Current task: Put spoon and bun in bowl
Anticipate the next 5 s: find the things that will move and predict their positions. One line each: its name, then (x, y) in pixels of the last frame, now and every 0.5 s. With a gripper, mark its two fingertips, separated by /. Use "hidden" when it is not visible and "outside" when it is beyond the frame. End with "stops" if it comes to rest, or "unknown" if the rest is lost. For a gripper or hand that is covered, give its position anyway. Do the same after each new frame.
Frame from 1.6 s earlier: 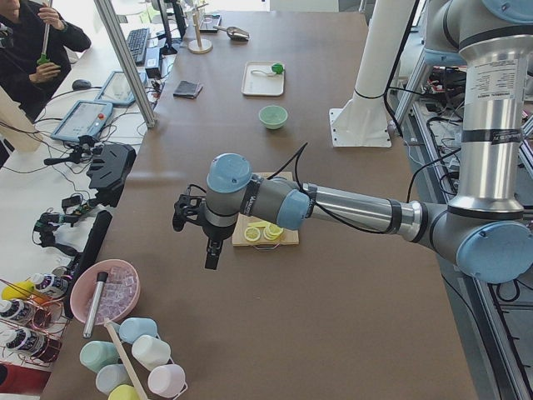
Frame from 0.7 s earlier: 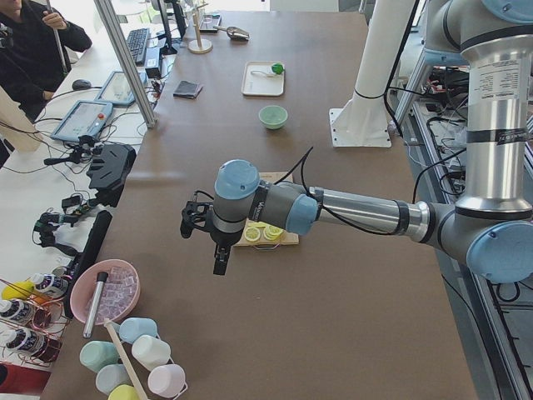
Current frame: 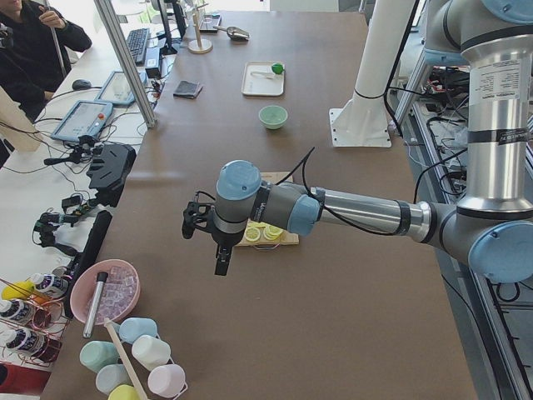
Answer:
robot's left gripper: (220, 272)/(224, 243) (219, 271)/(224, 242) (214, 264)/(221, 236) (200, 232)/(212, 206) (197, 210)/(206, 187) (203, 204)/(211, 182) (207, 200)/(217, 180) stops
robot's right gripper: (261, 2)/outside (260, 2)/outside (258, 2)/outside (251, 11)/(249, 4) (242, 28)/(242, 22) (242, 51)/(245, 44) (250, 66)/(253, 59) (255, 73)/(258, 65) (258, 76)/(260, 68) (259, 76)/(260, 72) (256, 71)/(256, 70)

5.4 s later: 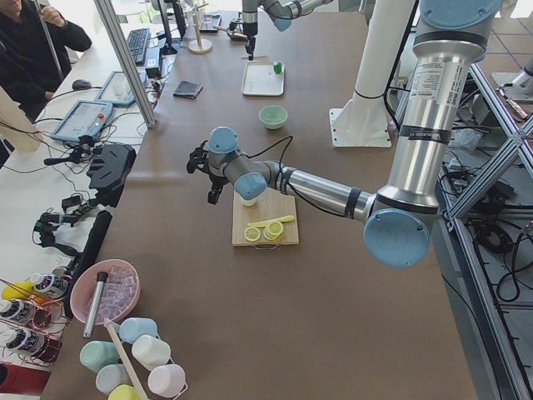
white spoon: (257, 58) (255, 64) (257, 72) (259, 75) (263, 81) (269, 91) (274, 101) (271, 107) (270, 109) (269, 112) (269, 115)
white bun: (248, 198) (248, 198) (248, 198) (248, 198) (247, 185) (244, 162) (241, 138) (244, 133) (247, 130) (255, 125) (265, 120)
robot's left gripper: (215, 202)/(224, 181) (231, 210)/(241, 191) (243, 210)/(253, 192) (248, 208)/(258, 192) (249, 198)/(253, 192) (242, 176)/(244, 172) (245, 142)/(245, 140) (247, 138)/(248, 136) (251, 134)/(251, 132) (262, 122)/(262, 120) (277, 112)/(277, 110)
robot's right gripper: (250, 61)/(251, 61) (248, 68)/(248, 67) (249, 74)/(249, 74) (251, 78)/(251, 78) (252, 80)/(253, 80) (256, 87)/(256, 86) (265, 103)/(265, 103) (261, 115)/(261, 114) (259, 113)/(260, 110) (251, 94)/(253, 86) (246, 79)/(247, 72)

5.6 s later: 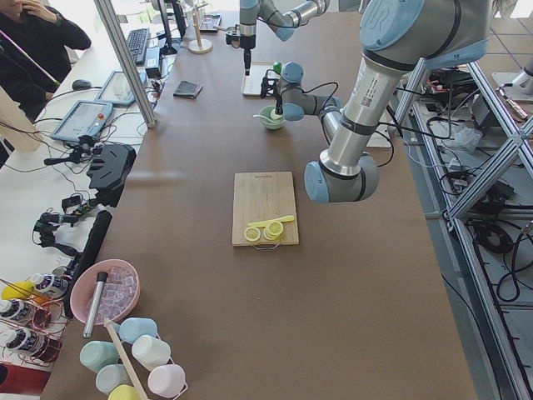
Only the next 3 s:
robot's left gripper: (276, 113)/(277, 103) (263, 119)/(267, 103) (242, 151)/(249, 135) (209, 213)/(217, 190) (195, 264)/(207, 235) (212, 293)/(220, 262) (216, 294)/(223, 263)
robot's right gripper: (246, 76)/(246, 68) (247, 66)/(247, 59) (247, 51)/(248, 43) (253, 29)/(251, 21) (263, 16)/(262, 8) (269, 11)/(269, 5) (271, 12)/(271, 5)

